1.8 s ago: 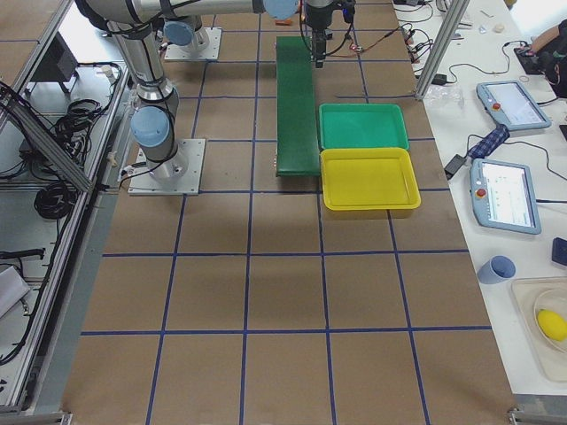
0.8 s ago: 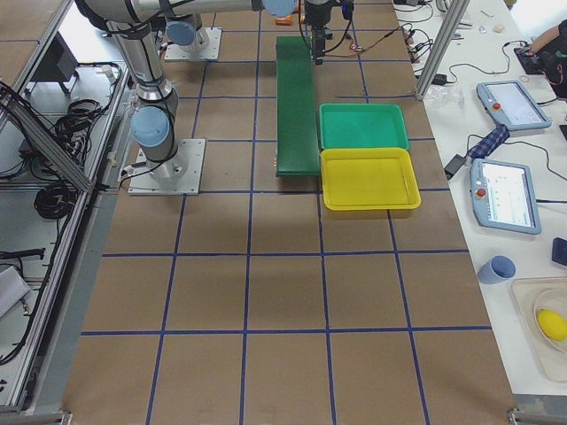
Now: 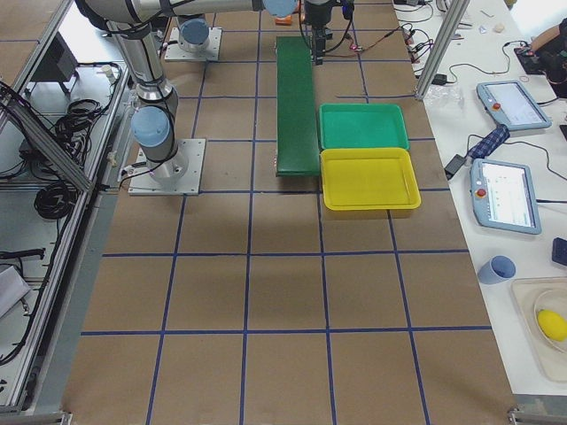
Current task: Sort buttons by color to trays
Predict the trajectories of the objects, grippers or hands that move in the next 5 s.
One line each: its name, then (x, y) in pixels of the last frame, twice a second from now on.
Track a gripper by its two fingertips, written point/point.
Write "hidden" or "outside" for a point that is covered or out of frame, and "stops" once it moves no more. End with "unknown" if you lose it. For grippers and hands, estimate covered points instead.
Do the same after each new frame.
orange cylinder: (283, 19) (283, 19) (283, 19) hidden hidden hidden hidden (292, 29) (293, 34) (294, 40) (294, 43)
robot's left gripper: outside outside/(286, 6) (291, 7)/(286, 15) (286, 16)/(281, 23) (283, 19)/(280, 25) (288, 14)/(285, 19) (299, 16)/(292, 19) (296, 33)/(286, 33) (299, 40)/(289, 39) (300, 42)/(289, 41) (303, 31)/(284, 33)

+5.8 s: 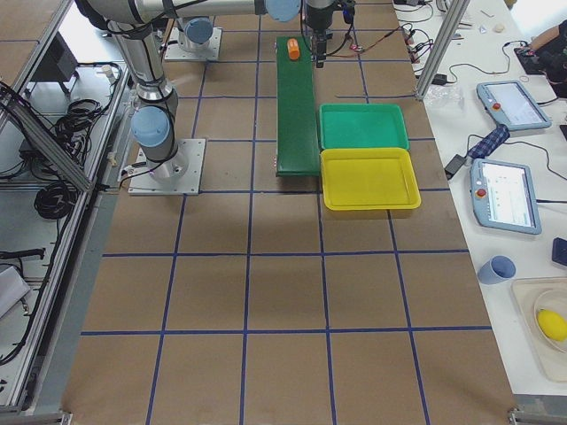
orange cylinder: (293, 49) (293, 52) (293, 54) (293, 57) (293, 60) (293, 62) (293, 65) (293, 68) (294, 71) (294, 74) (294, 77)
robot's left gripper: (304, 3)/(291, 8) outside/(296, 8) (302, 7)/(299, 14) (312, 17)/(308, 24) (311, 20)/(308, 26) (314, 15)/(312, 19) (310, 17)/(304, 19) (300, 32)/(292, 33) (299, 44)/(291, 44) (304, 41)/(287, 43) (326, 22)/(308, 26)

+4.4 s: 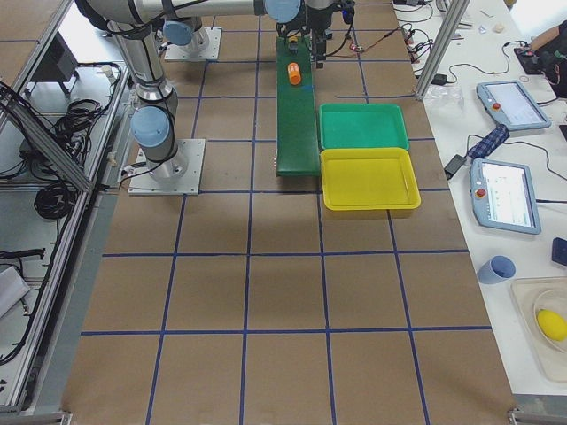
orange cylinder: (294, 73) (294, 77) (294, 80) (294, 83) (294, 86) (294, 89) (294, 92) (295, 96) (295, 100) (295, 103) (295, 107)
yellow-capped push button: (292, 43) (293, 47) (293, 50) (293, 54) (293, 57) (293, 59) (293, 61) hidden hidden hidden hidden
robot's left gripper: (301, 44)/(286, 45) (322, 24)/(304, 28) (342, 21)/(326, 26) (336, 30)/(322, 34) (331, 35)/(319, 37) (326, 34)/(319, 35) (320, 28)/(313, 29) (307, 33)/(299, 34) (295, 48)/(286, 48) (302, 44)/(284, 45) (315, 11)/(297, 14)
robot's right gripper: (317, 51)/(320, 68) (317, 52)/(320, 69) (319, 55)/(321, 72) (322, 58)/(322, 76) (312, 63)/(313, 81) (311, 64)/(314, 82) (302, 80)/(315, 97) (294, 96)/(315, 107) (287, 103)/(311, 107) (287, 111)/(311, 112) (285, 117)/(309, 118)

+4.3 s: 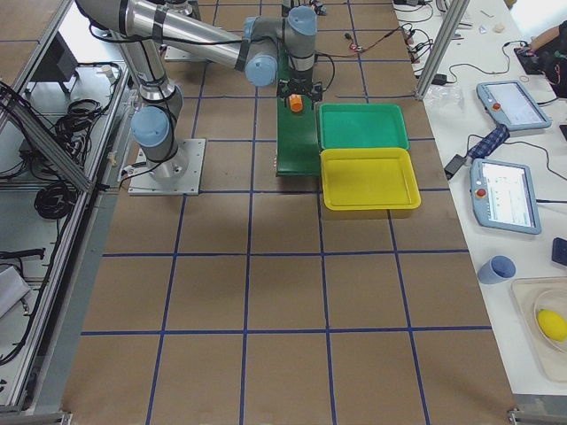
orange cylinder: (295, 102) (295, 105) (296, 109) (296, 112) (296, 116) (296, 120) (296, 124) (296, 127) (297, 130) (297, 134) (297, 138)
robot's left gripper: (295, 50)/(283, 50) (309, 27)/(291, 28) (318, 3)/(303, 7) outside/(310, 2) outside outside/(313, 0) (325, 3)/(312, 5) (324, 4)/(311, 6) stops
robot's right gripper: (287, 106)/(312, 109) (286, 115)/(310, 116) (286, 120)/(310, 121) (285, 126)/(309, 126) stops

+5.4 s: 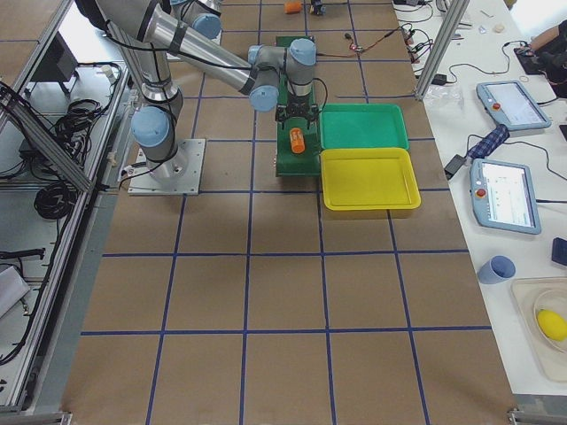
orange cylinder: (297, 141) (297, 145) (297, 148) (298, 152) (298, 157) (298, 162) (298, 166) (299, 177) (301, 198) (301, 210) (299, 211)
yellow-capped push button: hidden hidden hidden (297, 120) (297, 124) (297, 125) (297, 127) (307, 131) (333, 139) (347, 148) (346, 157)
green-capped push button: (315, 4) (314, 4) (313, 4) (310, 7) (297, 19) (294, 27) (292, 34) (291, 42) (289, 51) (289, 67) (290, 92)
robot's left gripper: (317, 8)/(312, 8) outside outside (311, 9)/(304, 7) (299, 23)/(292, 22) (292, 40)/(286, 40) (291, 48)/(284, 48) (307, 32)/(290, 34) (319, 10)/(304, 14) (324, 6)/(313, 11) (325, 5)/(317, 11)
robot's right gripper: (284, 129)/(307, 129) (283, 130)/(306, 130) (284, 131)/(307, 131) (284, 131)/(307, 131) (285, 132)/(307, 132) (285, 132)/(306, 133) (286, 133)/(304, 134) (293, 134)/(303, 134) (322, 136)/(333, 135) (344, 159)/(355, 159) (331, 154)/(354, 155)

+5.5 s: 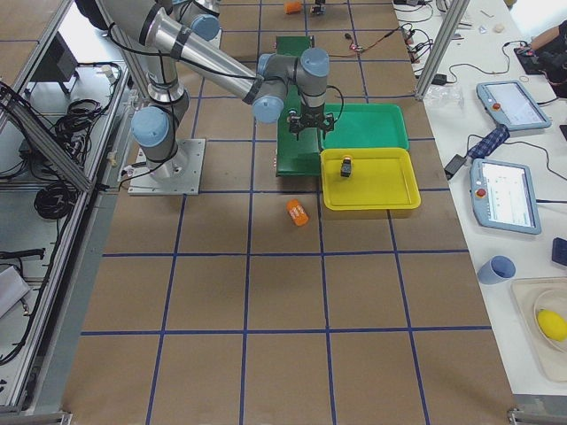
green-capped push button: (292, 117) (292, 123) (292, 129) (294, 131) (304, 132) (327, 132) (345, 133) stops
dark push button: (318, 12) (318, 11) (317, 9) (318, 5) (315, 10) (306, 29) (299, 43) hidden hidden hidden hidden
robot's left gripper: (323, 7)/(318, 14) (321, 11)/(318, 18) (320, 14)/(318, 18) (322, 8)/(320, 11) (318, 12)/(314, 15) (312, 31)/(306, 33) (301, 48)/(293, 49) (299, 55)/(288, 55) (308, 46)/(288, 47) (317, 16)/(301, 20) (315, 2)/(303, 9)
robot's right gripper: (299, 139)/(323, 138) (287, 136)/(310, 136) (285, 134)/(308, 133) (285, 135)/(306, 135) (292, 137)/(303, 137) (326, 133)/(336, 133) (339, 131)/(351, 130) (330, 123)/(352, 122) (296, 131)/(320, 131) (282, 138)/(305, 138) (280, 139)/(304, 139)

